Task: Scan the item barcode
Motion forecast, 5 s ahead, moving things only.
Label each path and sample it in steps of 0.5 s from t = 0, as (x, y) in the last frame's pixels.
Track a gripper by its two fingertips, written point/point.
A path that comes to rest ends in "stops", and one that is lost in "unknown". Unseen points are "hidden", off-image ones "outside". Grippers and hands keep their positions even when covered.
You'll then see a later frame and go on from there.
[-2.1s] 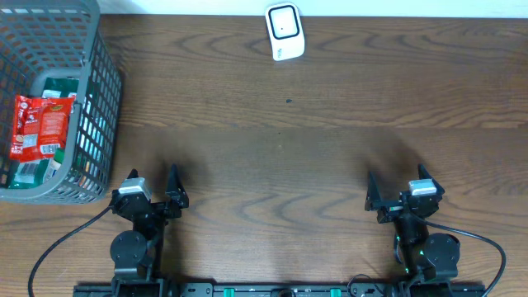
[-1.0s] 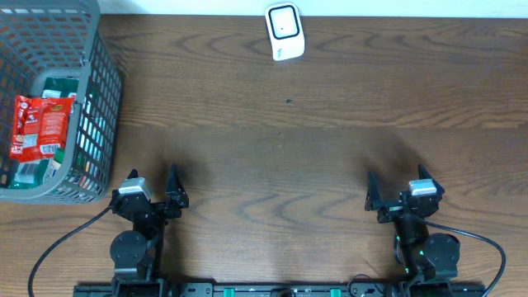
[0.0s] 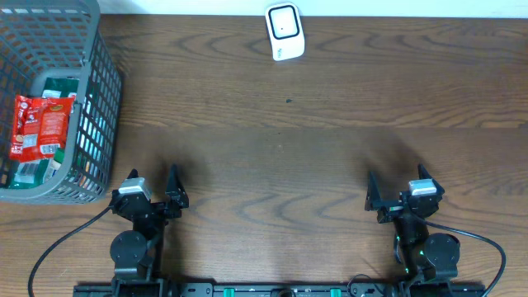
robot's left gripper: (137, 171)/(173, 166) (137, 171)/(173, 166) (137, 171)/(173, 166) (144, 169)/(179, 166) (136, 163)/(176, 165) (60, 104)/(120, 97) (34, 74)/(88, 63) outside/(11, 110) (6, 167)/(49, 139) (29, 175)/(64, 145) (39, 182)/(66, 148)

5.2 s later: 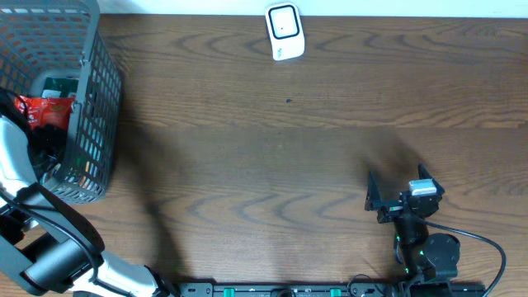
white jar with green lid: (60, 167) (60, 167) (60, 167) (54, 162) (40, 148) (7, 104) (74, 88) (192, 110) (282, 139) (295, 150) (292, 158)
robot's left gripper: (44, 186)/(69, 152) (47, 187)/(72, 153) (52, 187)/(72, 157) (50, 186)/(70, 155) (16, 165)/(37, 129) outside/(4, 93) (35, 100)/(70, 67) (178, 103)/(219, 93) (260, 131)/(295, 134) (270, 144)/(303, 149) (268, 149)/(305, 156)

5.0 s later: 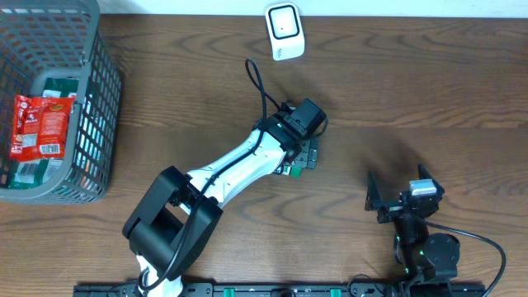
white jar with green lid: (292, 158) hidden hidden hidden (278, 161) (278, 162) (275, 164) (269, 167) (265, 169) stops
robot's left gripper: (268, 149)/(305, 156) (262, 160)/(298, 168) (255, 165)/(291, 175) (243, 162)/(282, 172) (265, 138)/(300, 139) (263, 151)/(289, 146) (257, 157)/(282, 151) (251, 163)/(276, 157) (246, 165)/(275, 161) (243, 169)/(270, 167) (242, 169)/(269, 171)

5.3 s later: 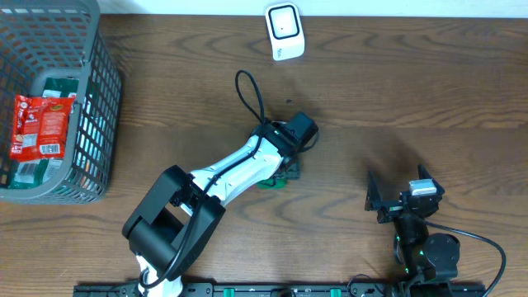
white jar with green lid: (271, 169) (298, 169) (304, 171) (309, 175) stops
robot's left gripper: (258, 167)/(285, 169) (285, 167)/(310, 168) (289, 168)/(314, 170) (294, 172)/(320, 175) (292, 171)/(321, 175) (288, 170)/(324, 175) (288, 170)/(324, 175) (290, 155)/(327, 162) (221, 67)/(267, 71) (26, 71)/(67, 40) outside/(23, 104)

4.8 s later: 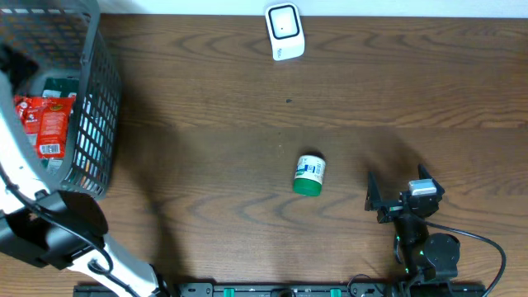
red pouch: (47, 128) (47, 128) (46, 126) (43, 122) (22, 98) (29, 48) (214, 78) (236, 126) (238, 129) (243, 133) (246, 135)
robot's left gripper: outside/(16, 82) (19, 144)/(57, 123) (34, 146)/(71, 127) (48, 141)/(60, 135) (19, 112)/(23, 109) (43, 67)/(47, 64) (213, 97)/(217, 96) (234, 136)/(237, 135) (236, 140)/(240, 140) (228, 142)/(253, 139) (238, 119)/(239, 119)

